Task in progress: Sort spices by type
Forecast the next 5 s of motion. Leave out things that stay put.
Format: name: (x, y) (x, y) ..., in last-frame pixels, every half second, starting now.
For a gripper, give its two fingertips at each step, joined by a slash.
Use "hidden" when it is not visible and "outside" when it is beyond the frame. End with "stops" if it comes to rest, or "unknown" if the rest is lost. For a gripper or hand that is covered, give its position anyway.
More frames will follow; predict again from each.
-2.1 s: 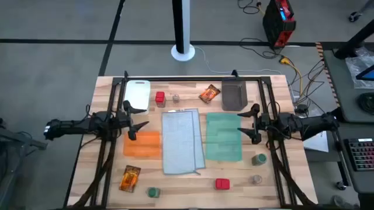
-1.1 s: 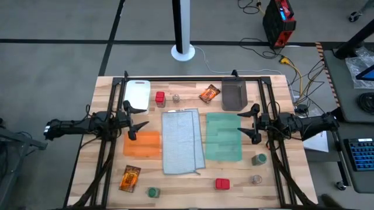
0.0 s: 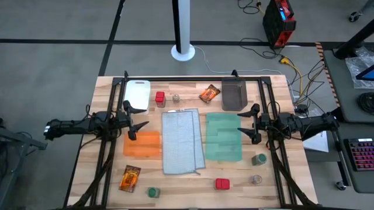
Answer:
robot's left gripper: (147, 111)/(149, 121) (147, 111)/(149, 121) (147, 115)/(145, 123) (142, 104)/(141, 112) (147, 111)/(145, 119) (153, 110)/(153, 119) (158, 108)/(160, 118) (159, 101)/(164, 110) (163, 102)/(168, 111) (169, 101)/(173, 111) (169, 107)/(173, 117)
robot's right gripper: (236, 129)/(236, 116) (236, 129)/(236, 116) (238, 127)/(238, 115) (234, 116)/(236, 105) (216, 117)/(221, 106) (208, 113)/(215, 103) (209, 114)/(215, 103) (201, 121)/(202, 110) (202, 116)/(202, 104) (206, 103)/(204, 91) (206, 99)/(209, 88)

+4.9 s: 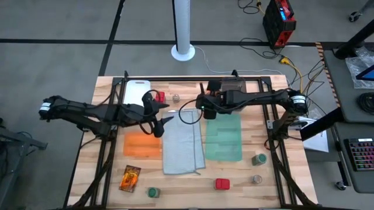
orange spice packet: (209, 93) (209, 93) (209, 93) (209, 93) (209, 93) hidden (202, 103) (199, 103) (196, 103) stops
robot's left gripper: (170, 106)/(174, 116) (169, 106)/(173, 116) (168, 103)/(173, 113) (168, 103)/(173, 113) (168, 104)/(173, 113) (176, 108)/(180, 117) (180, 108)/(184, 118) (186, 108)/(189, 117) (191, 102)/(194, 110) (194, 101)/(196, 109) (194, 104)/(195, 106)
robot's right gripper: (205, 100)/(207, 89) (207, 96)/(213, 87) (204, 99)/(209, 91) (202, 101)/(207, 93) (204, 101)/(207, 97) (205, 97)/(205, 96) (200, 103)/(201, 101) (195, 106)/(196, 105) (193, 107)/(194, 105) stops

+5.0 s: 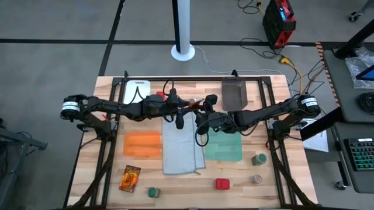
orange spice packet: (195, 104) (186, 97) (185, 106) (188, 113) (188, 113) (191, 111) (197, 108) (209, 107) (217, 113) (219, 118) (221, 121)
robot's left gripper: (194, 104)/(195, 106) (187, 98)/(187, 99) (185, 107)/(186, 108) (189, 112)/(189, 114) (189, 114)/(190, 116) (189, 114)/(189, 116) (187, 117)/(188, 119) (186, 116)/(186, 118) (186, 122)/(186, 124) (180, 130)/(179, 132) (167, 127)/(167, 129)
robot's right gripper: (193, 109)/(193, 105) (198, 113)/(201, 104) (198, 117)/(199, 105) (192, 114)/(194, 103) (190, 110)/(190, 108) (194, 108)/(194, 108) (200, 104)/(200, 104) (214, 103)/(214, 103) (219, 110)/(219, 110) (220, 114)/(220, 114) (220, 123)/(220, 123)

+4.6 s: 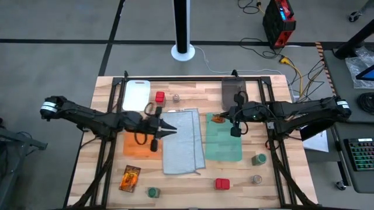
orange spice packet: (219, 118) (221, 122) (223, 125) (224, 127) (220, 123) (218, 120) stops
robot's left gripper: (176, 129)/(176, 132) (167, 127)/(167, 129) (168, 124)/(168, 126) stops
robot's right gripper: (220, 115)/(220, 115) (221, 124)/(221, 124) (222, 124)/(222, 124) (224, 122)/(224, 122) (221, 120)/(221, 120) (218, 118)/(218, 118) (216, 119)/(216, 119) (217, 119)/(217, 119) (217, 120)/(217, 119) (217, 120)/(217, 119) (216, 121)/(218, 115)

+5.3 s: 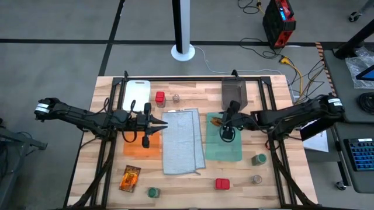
red-lidded spice container: (222, 184) (222, 184) (222, 184) (222, 184) (222, 184) (222, 184) (222, 184) hidden hidden hidden (202, 167)
robot's left gripper: (168, 124)/(168, 126) (168, 124)/(168, 126) (164, 131)/(164, 133) (160, 149)/(160, 152) (157, 156)/(157, 158) (161, 152)/(161, 155) (165, 153)/(164, 156) (163, 154)/(162, 156) (162, 155)/(161, 157) (163, 156)/(162, 158) (172, 164)/(172, 167)
robot's right gripper: (216, 120)/(218, 113) (216, 116)/(219, 107) (216, 113)/(218, 105) (216, 115)/(219, 106) (217, 134)/(218, 125) (226, 166)/(225, 160) (226, 190)/(227, 177) (225, 191)/(227, 178) (225, 192)/(226, 176) (223, 187)/(224, 177) (211, 176)/(211, 167)

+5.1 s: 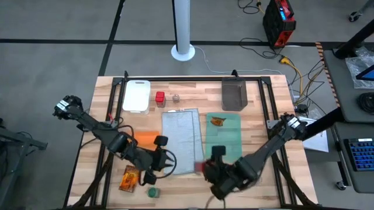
red-lidded spice container: (202, 167) (186, 147) (177, 140) (174, 139) (172, 138) (172, 135) (169, 138) (165, 143) (163, 146) (163, 145) (171, 142)
robot's left gripper: (175, 161)/(174, 163) (166, 137)/(166, 142) (164, 137)/(164, 149) (169, 130)/(170, 145) (172, 129)/(174, 142) (173, 132)/(175, 140) (173, 138)/(173, 147) (166, 141)/(166, 150) (167, 142)/(167, 151) (167, 142)/(167, 151) (166, 133)/(167, 152)
robot's right gripper: (206, 169)/(206, 160) (190, 145)/(189, 137) (180, 143)/(180, 134) (180, 139)/(179, 131) (178, 139)/(177, 131) (180, 139)/(179, 127) (192, 141)/(191, 128) (184, 150)/(184, 138) (170, 155)/(170, 139) (169, 149)/(168, 140) (174, 145)/(173, 137)

